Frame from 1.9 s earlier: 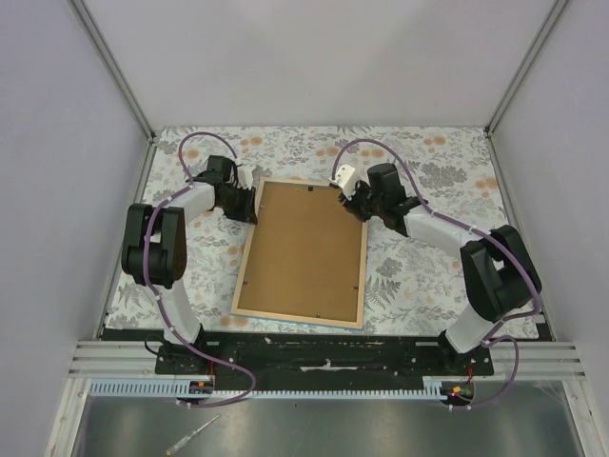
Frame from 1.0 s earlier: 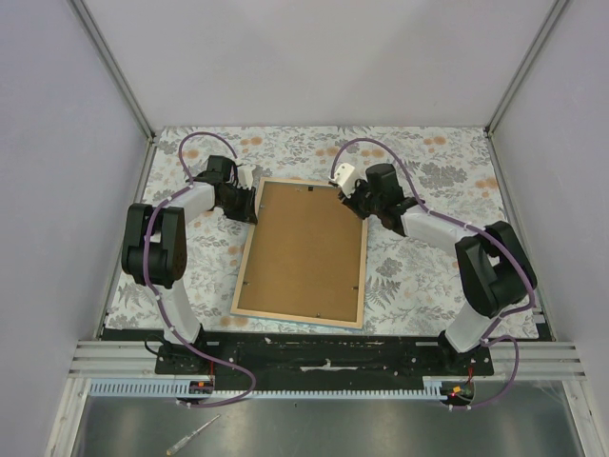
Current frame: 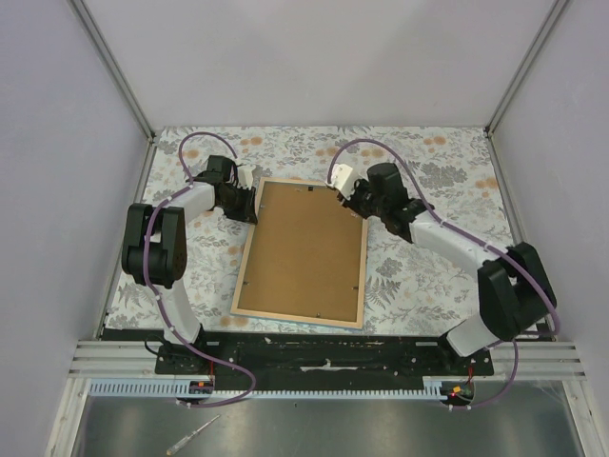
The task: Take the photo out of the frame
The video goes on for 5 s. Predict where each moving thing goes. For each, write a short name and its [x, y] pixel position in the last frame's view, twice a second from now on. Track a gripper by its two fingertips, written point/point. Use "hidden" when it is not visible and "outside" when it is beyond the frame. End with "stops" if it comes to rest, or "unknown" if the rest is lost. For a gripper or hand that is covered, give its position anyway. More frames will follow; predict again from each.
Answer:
red-handled screwdriver: hidden [360, 257] [358, 263] [355, 272] [353, 274] [353, 274] [353, 273] [353, 272] stops
robot's right gripper: [348, 201]/[351, 194] [352, 241]/[354, 234] [347, 268]/[348, 261] [345, 275]/[345, 269] [343, 278]/[343, 271] [343, 277]/[344, 271] [344, 275]/[345, 269] [343, 273]/[344, 267] [341, 273]/[343, 266] [340, 271]/[341, 265] [340, 268]/[342, 261]

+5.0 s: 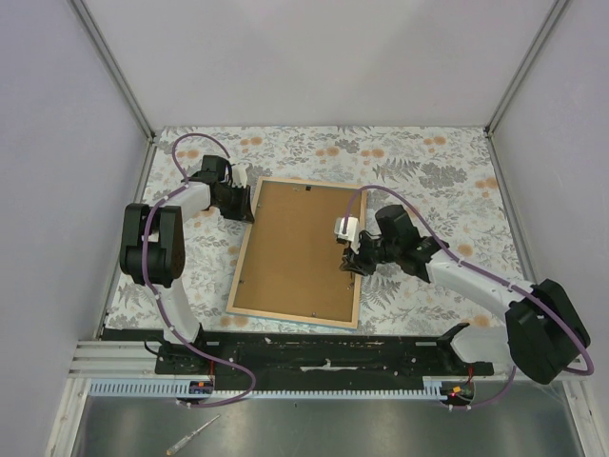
robot's right gripper: [340, 268]/[341, 261] [341, 272]/[342, 265] [341, 277]/[342, 270] [339, 274]/[340, 267] [339, 275]/[340, 268] [341, 280]/[342, 273] [341, 280]/[341, 273] [340, 272]/[341, 265] [339, 271]/[340, 264] [339, 272]/[339, 265] [342, 260]/[344, 253]

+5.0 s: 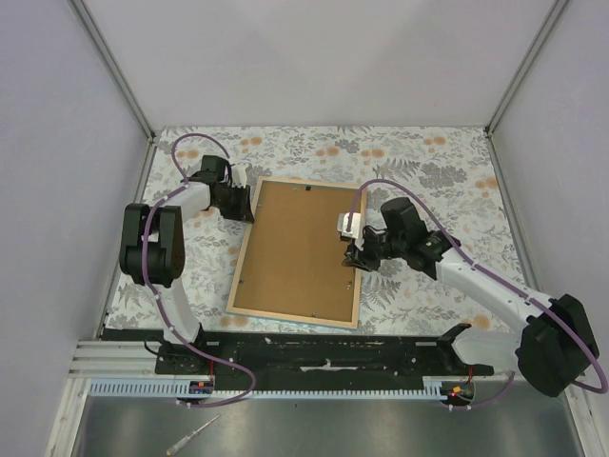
red-handled screwdriver: [353, 263] [355, 231] [351, 210] [351, 203] [351, 205] [349, 209] [347, 214] [347, 216] [354, 213] [374, 211] [379, 215]
robot's left gripper: [249, 220]/[252, 221] [245, 197]/[262, 202] [314, 211]/[320, 233] [331, 224]/[333, 244] [336, 239]/[336, 239] [333, 245]/[333, 245] [332, 249]/[332, 249] [332, 250]/[332, 250] [326, 230]/[331, 253] [252, 203]/[274, 221] [234, 221]/[255, 232]
robot's right gripper: [343, 263]/[344, 255] [341, 241]/[342, 234] [336, 209]/[337, 205] [336, 211]/[335, 208] [335, 215]/[334, 211] [335, 225]/[334, 222] [333, 230]/[333, 225] [334, 232]/[334, 228] [337, 227]/[337, 223] [363, 211]/[367, 206] [368, 219]/[372, 213]

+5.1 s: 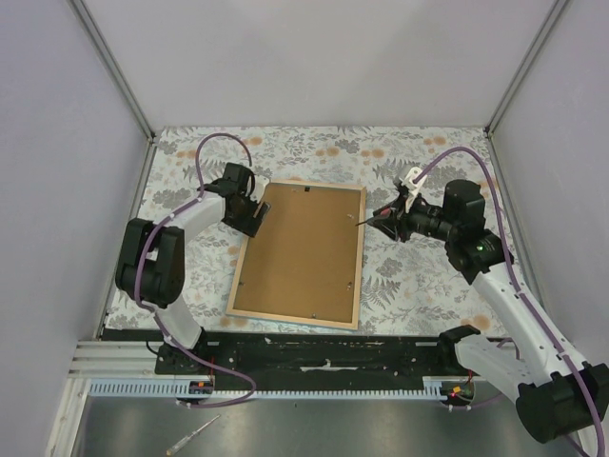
wooden picture frame: [302, 250] [302, 250] [306, 249] [317, 243] [334, 244] [348, 245] stops
red-handled screwdriver: [379, 215] [378, 214] [378, 213] [378, 211] [375, 209] [369, 200] [341, 160] [319, 166] [313, 172] [310, 178] [305, 181]
robot's left gripper: [234, 223]/[254, 233] [247, 232]/[250, 232] [256, 227]/[256, 227] [265, 225]/[265, 225] [283, 233]/[289, 231] [277, 220]/[289, 217] [277, 184]/[290, 183] [279, 182]/[291, 181] [282, 190]/[293, 191] [286, 192]/[296, 192] [286, 192]/[296, 192]
robot's right gripper: [368, 220]/[372, 213] [368, 218]/[372, 212] [368, 217]/[372, 210] [368, 215]/[372, 209] [368, 214]/[372, 208] [362, 206]/[367, 201] [330, 164]/[335, 159] [312, 168]/[316, 164] [308, 180]/[312, 177] [304, 184]/[309, 181] [299, 186]/[303, 184]

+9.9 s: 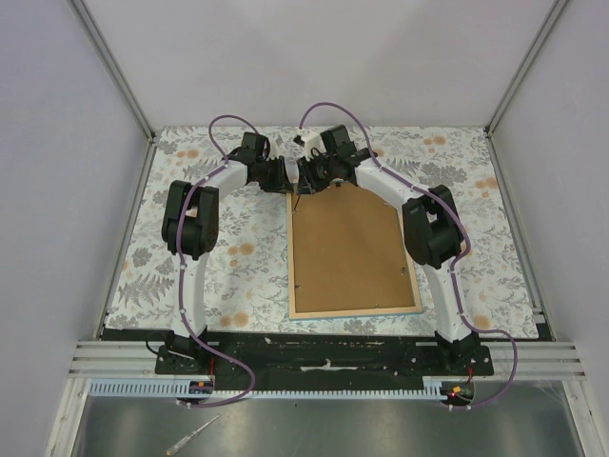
red-handled screwdriver: [303, 188] [303, 189] [304, 191] [312, 198] [328, 207] [343, 216] [328, 228] [316, 241] stops
robot's left gripper: [288, 192]/[292, 191] [288, 192]/[292, 191] [288, 192]/[292, 191] [288, 192]/[292, 191] [285, 192]/[297, 190] [274, 188]/[290, 190] [273, 215]/[288, 219] [279, 225]/[293, 229] [280, 227]/[294, 230] stops
robot's right gripper: [298, 192]/[303, 189] [298, 193]/[302, 190] [298, 196]/[302, 193] [299, 196]/[303, 193] [307, 191]/[311, 187] [338, 217]/[341, 210] [319, 233]/[321, 226] [309, 249]/[310, 243] stops

